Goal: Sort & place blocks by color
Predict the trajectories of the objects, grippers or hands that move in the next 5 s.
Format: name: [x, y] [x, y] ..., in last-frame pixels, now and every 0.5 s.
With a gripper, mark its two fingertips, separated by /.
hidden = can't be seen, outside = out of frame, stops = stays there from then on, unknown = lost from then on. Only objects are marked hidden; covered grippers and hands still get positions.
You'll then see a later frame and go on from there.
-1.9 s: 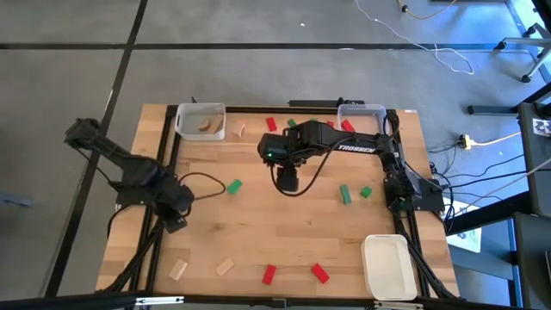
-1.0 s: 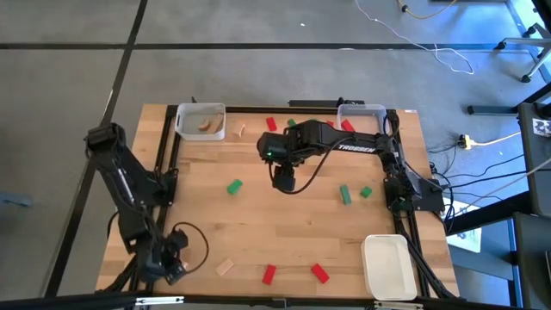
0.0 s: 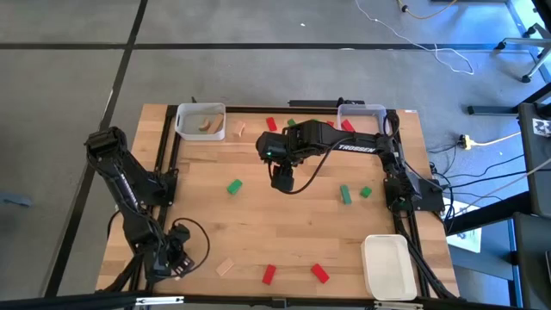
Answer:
tan wooden block: [178, 270] [179, 269] [183, 267] [190, 264] [200, 259] [211, 248] [212, 241] [212, 239] hidden hidden hidden
robot's left gripper: [175, 260]/[180, 265] [175, 266]/[177, 273] [172, 269]/[173, 276] [178, 267]/[180, 275] [192, 250]/[193, 258] [200, 238]/[203, 245] [204, 239]/[208, 245] [205, 237]/[209, 243] [208, 233]/[213, 239] stops
robot's right gripper: [277, 170]/[279, 158] [277, 168]/[280, 157] [277, 166]/[280, 155] [276, 166]/[279, 155] [276, 166]/[279, 155] [276, 166]/[279, 154] [276, 166]/[278, 154] [268, 184]/[266, 173] [261, 183]/[259, 171] [255, 181]/[252, 169] [254, 181]/[252, 169]

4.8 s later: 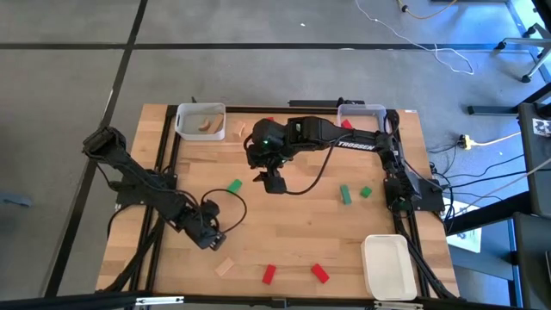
robot's left gripper: [210, 232]/[216, 236] [208, 230]/[217, 239] [208, 229]/[216, 239] [210, 231]/[218, 240] [212, 233]/[216, 237] [206, 209]/[211, 213] [206, 171]/[211, 173] [209, 139]/[214, 141] [202, 115]/[208, 117] stops
robot's right gripper: [254, 181]/[252, 169] [254, 181]/[252, 169] [254, 181]/[252, 169] [254, 181]/[252, 169] [254, 181]/[252, 169] [252, 180]/[250, 169] [249, 168]/[249, 156] [250, 141]/[253, 129] [247, 125]/[250, 114] [248, 120]/[251, 108] [249, 118]/[252, 106]

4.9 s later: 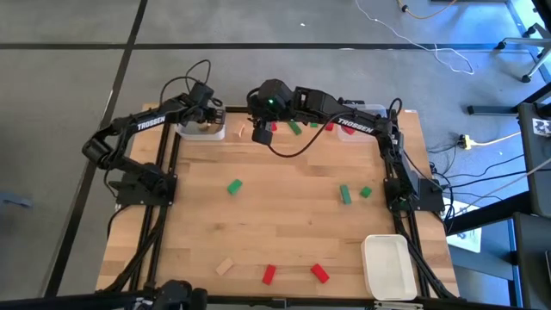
robot's left gripper: [207, 114]/[212, 115] [203, 114]/[212, 115] [212, 117]/[220, 120] [214, 158]/[216, 164] [211, 177]/[212, 185] [198, 166]/[201, 175] [191, 163]/[195, 171] stops
robot's right gripper: [249, 118]/[252, 106] [249, 118]/[252, 106] [249, 118]/[252, 106] [256, 135]/[254, 123] [267, 155]/[260, 145] [251, 175]/[244, 166] [242, 183]/[235, 174] [237, 191]/[230, 183] [236, 192]/[229, 185] stops

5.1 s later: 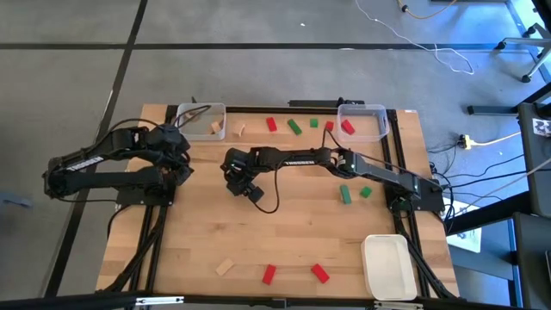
robot's left gripper: [189, 163]/[194, 171] [189, 163]/[194, 171] [189, 162]/[193, 169] [188, 161]/[193, 169] [188, 161]/[193, 169] [188, 161]/[193, 169] [188, 161]/[193, 169] [197, 159]/[200, 168] [199, 158]/[202, 167] stops
robot's right gripper: [236, 195]/[229, 188] [234, 188]/[230, 179] [245, 188]/[242, 179] [247, 187]/[245, 178] [246, 185]/[245, 181] [250, 184]/[249, 179] [256, 169]/[255, 164] [285, 182]/[285, 176] [289, 187]/[290, 181] [320, 176]/[322, 171] [370, 209]/[374, 205]

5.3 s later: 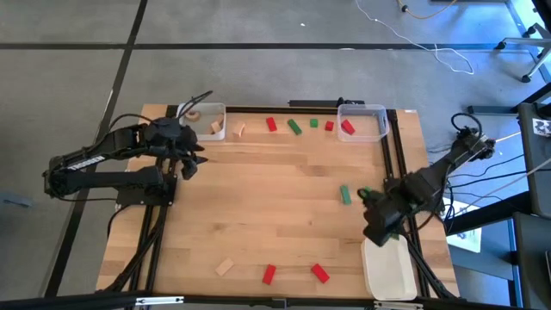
green block: [393, 234] [386, 252] [382, 252] [373, 259] stops
robot's right gripper: [382, 233]/[386, 229] [376, 253]/[380, 250] [377, 250]/[381, 247] [374, 253]/[380, 248] [360, 228]/[368, 225] [354, 197]/[363, 196] [349, 183]/[359, 183] [348, 178]/[357, 177] [345, 184]/[353, 183] [345, 195]/[353, 194] [348, 196]/[353, 195]

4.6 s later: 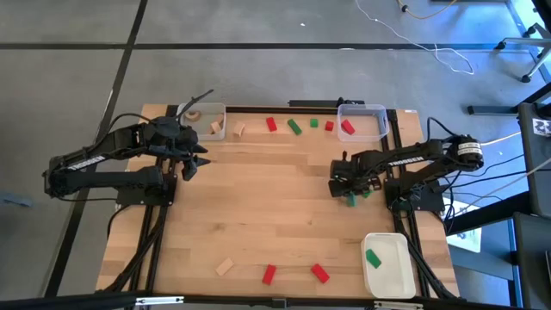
long green block: [350, 197] [350, 195] [350, 193] [368, 206] [384, 242] [383, 257] [384, 259] stops
robot's right gripper: [347, 195]/[355, 194] [348, 196]/[353, 195] [344, 193]/[348, 191] [361, 200]/[366, 197] [380, 239]/[386, 237] [376, 256]/[382, 254] [376, 258]/[384, 255] [375, 269]/[388, 265] [357, 240]/[371, 238] [358, 196]/[371, 192] [362, 182]/[373, 176]

